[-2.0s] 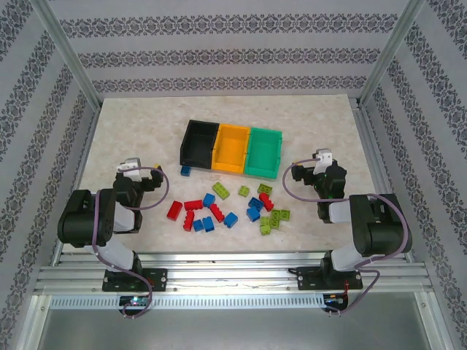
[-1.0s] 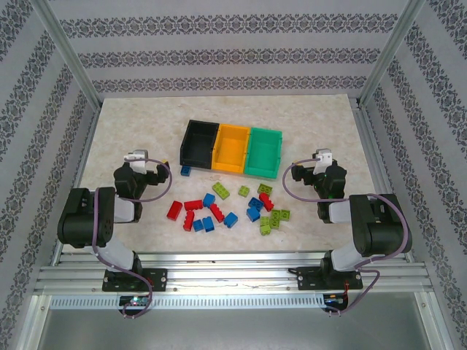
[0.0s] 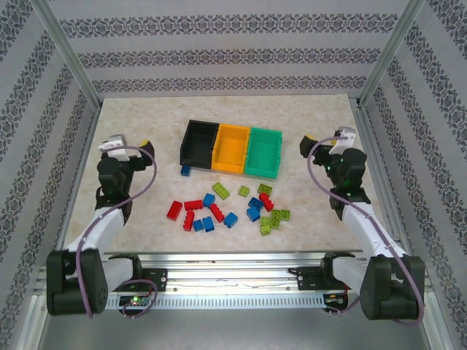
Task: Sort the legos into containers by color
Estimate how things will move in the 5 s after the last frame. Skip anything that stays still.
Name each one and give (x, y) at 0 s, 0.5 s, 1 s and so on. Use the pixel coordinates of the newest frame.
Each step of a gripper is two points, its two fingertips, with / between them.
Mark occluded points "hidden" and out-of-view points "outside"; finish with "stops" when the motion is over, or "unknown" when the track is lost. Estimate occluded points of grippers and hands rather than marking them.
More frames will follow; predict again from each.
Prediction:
long red lego brick: (266, 202) (266, 202) (266, 202) (266, 202) (269, 160) (262, 155) (258, 152) stops
medium blue lego brick: (255, 204) (255, 204) (255, 204) (251, 201) (247, 199) stops
robot's left gripper: (119, 145)/(145, 141) (117, 171)/(136, 158) (151, 177)/(165, 163) (158, 178)/(172, 164) (162, 179)/(175, 167) (167, 181)/(181, 170) (169, 191)/(186, 181) (167, 202)/(188, 195) (166, 196)/(187, 191) (166, 196)/(188, 191) (166, 189)/(187, 186)
robot's right gripper: (307, 136)/(331, 139) (264, 172)/(283, 176) (263, 202)/(274, 201) (264, 202)/(268, 202) (268, 164)/(272, 164) (265, 157)/(274, 158) (273, 181)/(282, 182) (264, 188)/(277, 188) (260, 189)/(275, 188) (258, 186)/(273, 186) (255, 183)/(264, 182)

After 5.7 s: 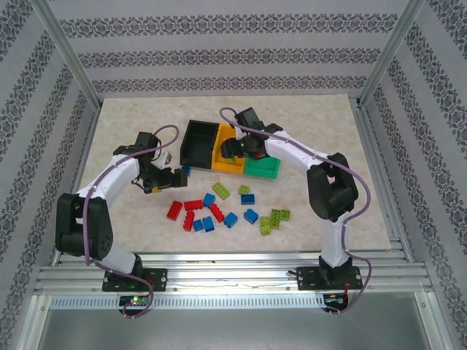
black bin: (199, 144) (206, 148) (212, 151) stops
yellow bin: (231, 149) (238, 150) (244, 151) stops
green bin: (263, 153) (272, 152) (278, 152) stops
long red lego brick: (258, 152) hidden hidden hidden (271, 150) (271, 150) (271, 150) (271, 150) (271, 150) hidden hidden
medium lime green lego brick: (230, 158) (240, 160) (248, 161) (248, 161) hidden hidden hidden hidden (248, 161) hidden hidden
small lime green lego brick: (244, 190) (244, 190) (244, 190) (244, 190) hidden hidden hidden hidden (240, 157) hidden hidden
robot's right gripper: (226, 152)/(239, 151) (257, 166)/(271, 168) (263, 159)/(277, 160) (238, 189)/(251, 186) (234, 189)/(248, 185) (237, 189)/(251, 184) (237, 187)/(249, 183) (240, 181)/(246, 179) (235, 151)/(248, 149) (230, 178)/(242, 175) (219, 192)/(231, 187)

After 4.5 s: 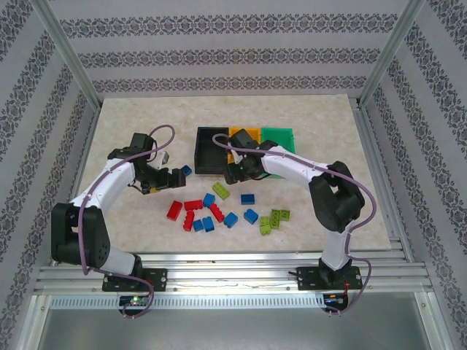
long lime green lego brick: (220, 190) hidden hidden (224, 178) (236, 157) (246, 149) stops
robot's right gripper: (229, 179)/(242, 175) (219, 193)/(231, 187) (220, 197)/(228, 193) (223, 185)/(229, 182) (236, 148)/(247, 146) (243, 170)/(255, 167) (259, 193)/(271, 191) (268, 201)/(280, 201) (272, 212)/(285, 213) (278, 213)/(291, 214) (286, 211)/(298, 213)

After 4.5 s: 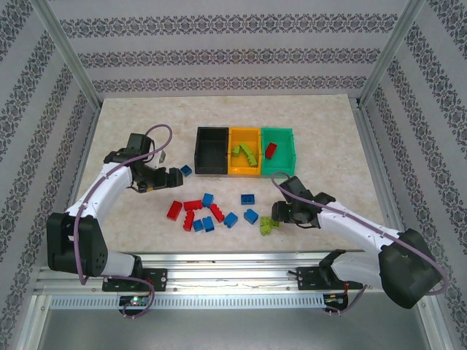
robot's right gripper: (277, 213)/(290, 214) (286, 211)/(298, 213) (282, 215)/(295, 217) (284, 207)/(297, 209) (282, 201)/(288, 202) (257, 164)/(264, 164) (246, 160)/(256, 160) (268, 202)/(279, 202) (267, 214)/(279, 213) (265, 212)/(277, 210) (271, 214)/(279, 213)

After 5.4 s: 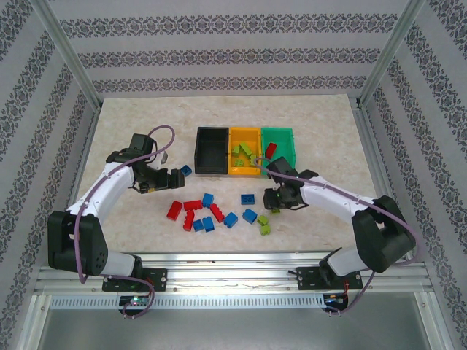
long lime green lego brick: (274, 205) (246, 166) (242, 155) (242, 154) (242, 154) (242, 154) (242, 154) hidden hidden (242, 155) hidden
robot's left gripper: (158, 188)/(181, 185) (158, 188)/(181, 185) (159, 188)/(181, 185) (179, 191)/(200, 192) (235, 212)/(253, 224) (252, 230)/(268, 244) (260, 228)/(274, 240) (265, 231)/(269, 235) (257, 197)/(261, 199) (240, 141)/(248, 142) (233, 165)/(247, 167)
robot's right gripper: (269, 204)/(276, 203) (242, 163)/(249, 162) (241, 161)/(252, 159) (267, 185)/(278, 184) (289, 179)/(300, 180) stops

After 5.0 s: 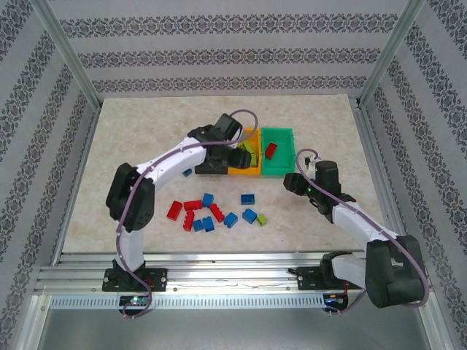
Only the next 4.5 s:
small lime green lego brick: (262, 219) (262, 219) hidden hidden hidden hidden (249, 154) stops
robot's left gripper: (232, 161)/(246, 163) (253, 202)/(265, 209) (264, 209)/(274, 218) (258, 217)/(265, 226) (258, 212)/(263, 218) (248, 146)/(254, 150) (233, 140)/(251, 149) (199, 156)/(219, 163) (189, 157)/(209, 161) (186, 159)/(204, 159)
robot's right gripper: (286, 177)/(297, 179) (286, 178)/(297, 180) (286, 178)/(296, 180) (285, 179)/(295, 181) (285, 179)/(295, 181) (285, 179)/(295, 181) (284, 179)/(295, 181) (268, 186)/(278, 187) (251, 196)/(262, 194) (239, 198)/(253, 196)

